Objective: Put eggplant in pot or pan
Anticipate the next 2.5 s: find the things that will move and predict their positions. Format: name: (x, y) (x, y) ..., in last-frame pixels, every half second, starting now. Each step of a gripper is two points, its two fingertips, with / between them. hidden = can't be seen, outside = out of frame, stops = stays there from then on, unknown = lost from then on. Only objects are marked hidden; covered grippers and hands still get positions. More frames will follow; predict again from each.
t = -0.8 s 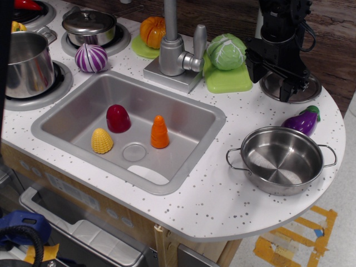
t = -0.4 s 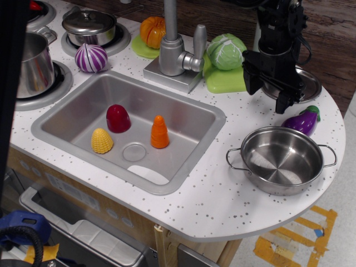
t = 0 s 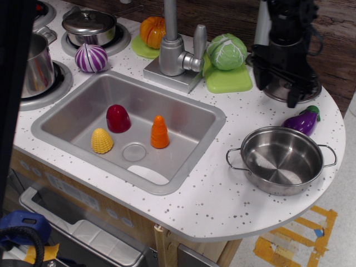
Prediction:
purple toy eggplant: (301, 123) (301, 123) (301, 123) (298, 123) (294, 112) (295, 88)
black robot gripper: (261, 90)/(291, 107) (278, 103)/(310, 122) (288, 113)/(320, 133) (291, 117)/(316, 132) (294, 105)/(313, 117) (296, 80)/(315, 93)

